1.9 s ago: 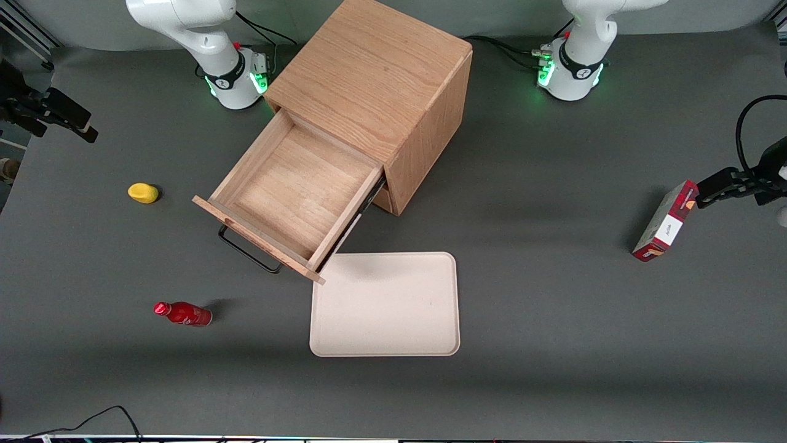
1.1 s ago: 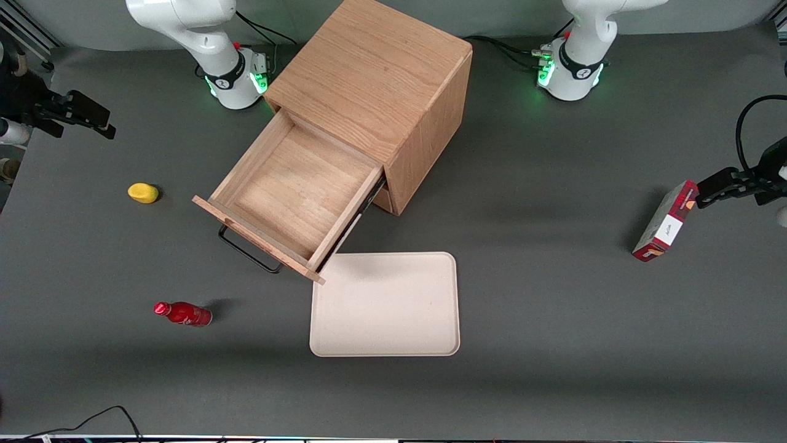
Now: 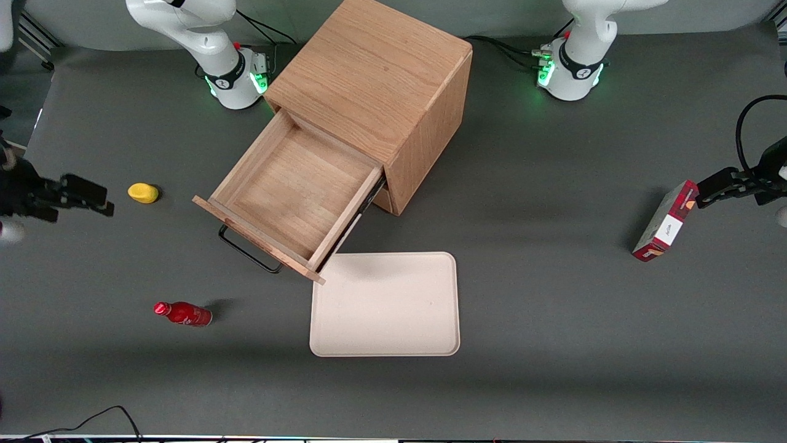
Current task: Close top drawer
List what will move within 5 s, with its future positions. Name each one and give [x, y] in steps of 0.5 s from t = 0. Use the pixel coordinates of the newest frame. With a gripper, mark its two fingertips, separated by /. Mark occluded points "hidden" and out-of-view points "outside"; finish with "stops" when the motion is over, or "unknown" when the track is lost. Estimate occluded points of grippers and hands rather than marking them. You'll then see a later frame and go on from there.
wooden top drawer: [295, 193] [295, 193] [295, 193] [295, 193] [295, 193] [295, 192] [297, 189] [304, 178] [317, 162] [325, 151] [331, 142]
gripper: [59, 215]/[111, 209] [90, 239]/[139, 215] [149, 255]/[178, 215] [165, 264]/[191, 225] [202, 277]/[226, 244] [223, 274]/[247, 245] [230, 273]/[253, 245] [235, 255]/[258, 228] [246, 237]/[270, 212] [260, 225]/[285, 201] [267, 211]/[292, 187]

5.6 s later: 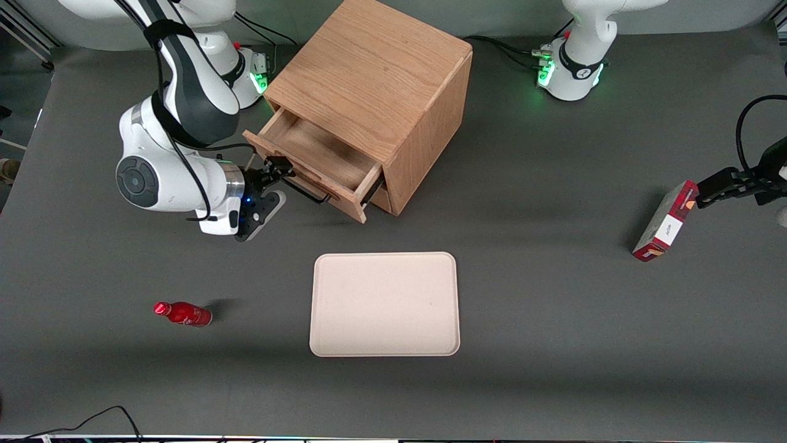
wooden top drawer: [339, 130] [340, 130] [341, 128] [343, 126] [344, 124] [347, 122] [354, 110] [360, 101] stops
gripper: [269, 200]/[293, 173] [270, 199]/[293, 172] [278, 192]/[301, 166] [276, 193]/[299, 167] [276, 201]/[299, 175] [284, 196]/[307, 170] [291, 181]/[315, 156] [297, 169]/[320, 144] [290, 172]/[315, 144] [218, 132]/[261, 108] [77, 81]/[132, 78]

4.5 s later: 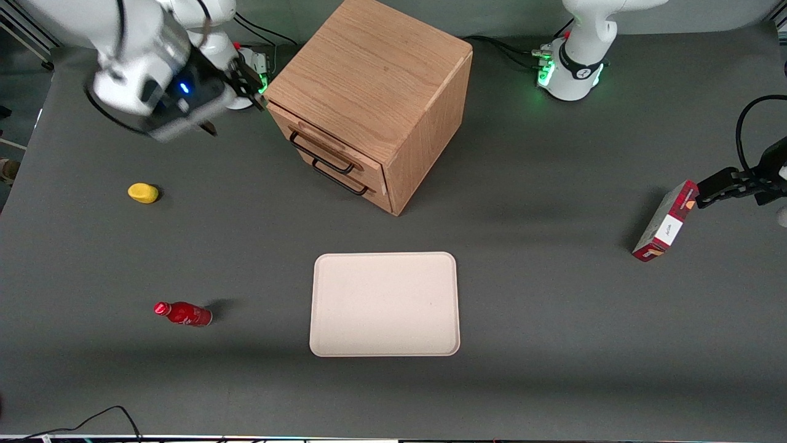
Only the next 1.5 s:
gripper: [215, 128]/[258, 105] [72, 81]/[127, 79] [69, 116]/[117, 119] [61, 113]/[108, 115]

